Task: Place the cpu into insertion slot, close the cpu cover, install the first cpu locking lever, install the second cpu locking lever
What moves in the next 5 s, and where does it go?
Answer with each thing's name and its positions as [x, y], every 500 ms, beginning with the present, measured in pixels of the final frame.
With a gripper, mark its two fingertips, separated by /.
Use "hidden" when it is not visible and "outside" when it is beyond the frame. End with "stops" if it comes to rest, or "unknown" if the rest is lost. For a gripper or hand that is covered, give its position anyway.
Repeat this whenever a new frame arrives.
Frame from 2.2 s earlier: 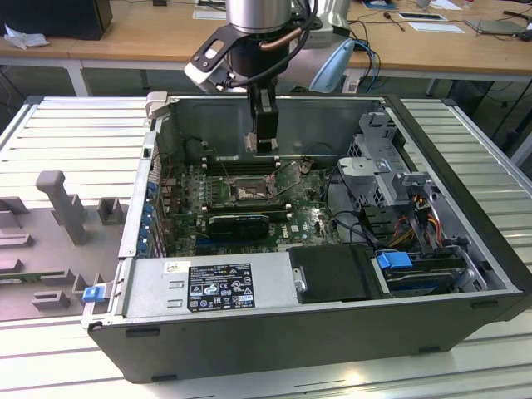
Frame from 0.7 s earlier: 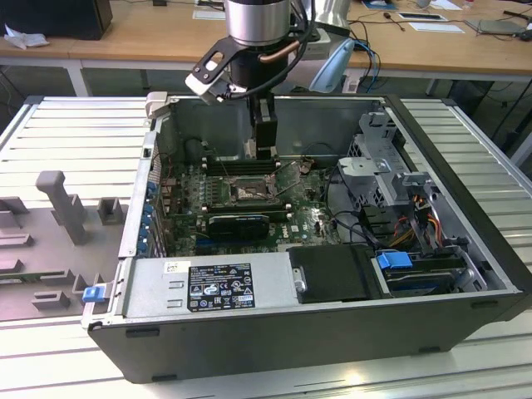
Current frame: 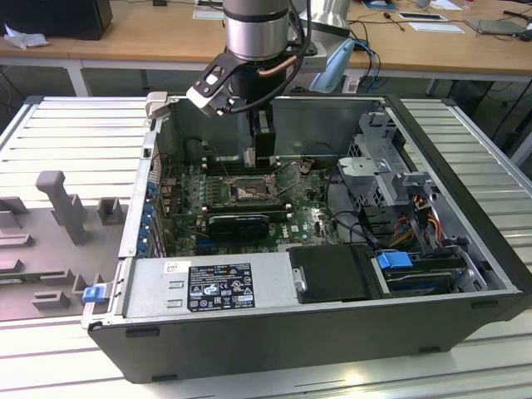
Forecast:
silver square CPU: [260, 157] [259, 162] [259, 165] [259, 168] [258, 170] [258, 176] [257, 181] [255, 183] [252, 185] stops
gripper: [262, 168]/[259, 151] [262, 173]/[259, 156] [261, 177]/[258, 159] [261, 178]/[258, 160] [261, 181]/[258, 164] [259, 188]/[257, 171] [259, 192]/[256, 175] [258, 193]/[255, 176] [254, 194]/[251, 177] stops

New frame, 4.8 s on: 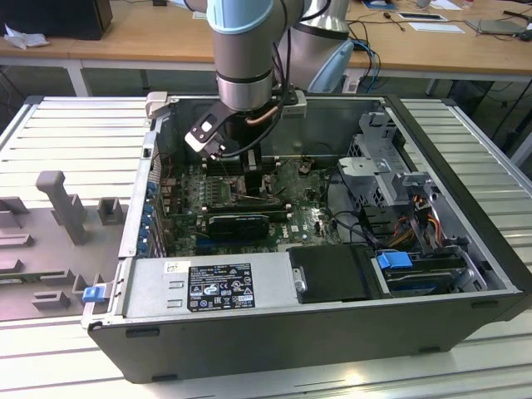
gripper: [253, 195]/[251, 178] [253, 197]/[251, 180] [253, 198]/[251, 181] [253, 198]/[251, 181] [253, 199]/[251, 182] [253, 199]/[251, 182] [253, 199]/[251, 180] [253, 193]/[251, 177] [252, 185]/[252, 183] stops

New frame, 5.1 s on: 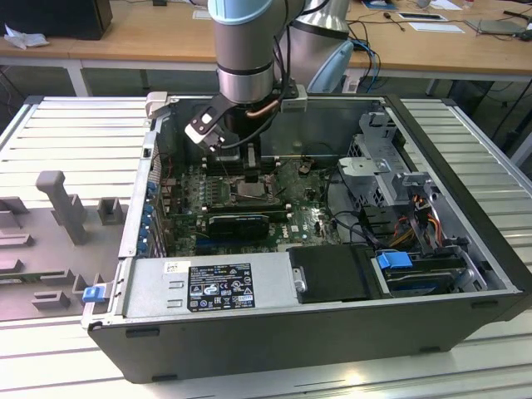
gripper: [252, 182]/[252, 182] [261, 182]/[261, 182] [263, 181]/[263, 181] [263, 175]/[263, 174] [263, 171]/[263, 171] [264, 166]/[264, 165] [265, 164]/[265, 164] [273, 164]/[273, 164] [278, 164]/[278, 164] [282, 164]/[282, 163] [285, 164]/[285, 163]

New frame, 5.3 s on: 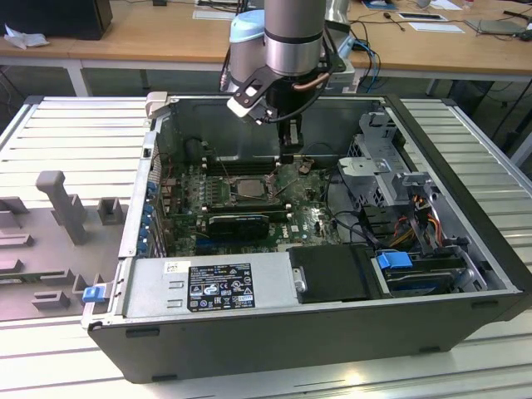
gripper: [287, 164]/[287, 163] [290, 164]/[290, 163] [296, 163]/[296, 163] [304, 164]/[304, 163] [305, 169]/[305, 168] [304, 172]/[304, 171] [303, 172]/[303, 172] [300, 172]/[300, 172] [296, 172]/[295, 172] [293, 172]/[293, 172] [289, 173]/[289, 172]

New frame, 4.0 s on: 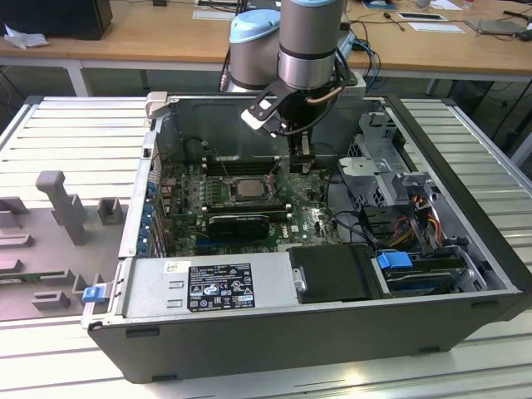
metal CPU socket cover: [278, 175] [276, 174] [274, 174] [272, 173] [269, 173] [266, 174] [261, 178] [257, 182] [252, 186] stops
gripper: [296, 172]/[295, 172] [293, 172]/[293, 172] [289, 173]/[289, 172] [286, 173]/[286, 172] [282, 173]/[282, 172] [275, 173]/[275, 173] [266, 174]/[266, 173] [261, 177]/[261, 177] [257, 180]/[257, 180] [252, 180]/[252, 180] [248, 180]/[248, 180]

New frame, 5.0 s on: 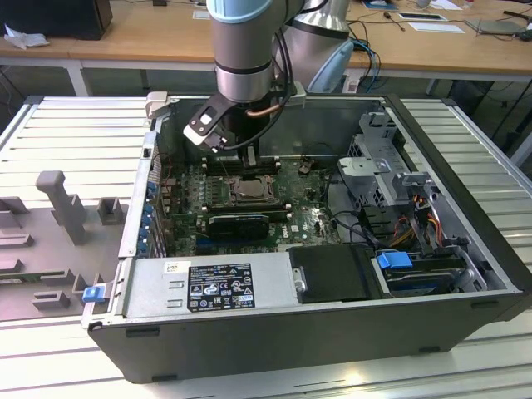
gripper: [248, 180]/[248, 180] [247, 179]/[247, 179] [247, 176]/[247, 175] [247, 171]/[247, 171] [248, 159]/[248, 158] [247, 159]/[247, 158] [246, 159]/[246, 158] [243, 160]/[243, 160] stops

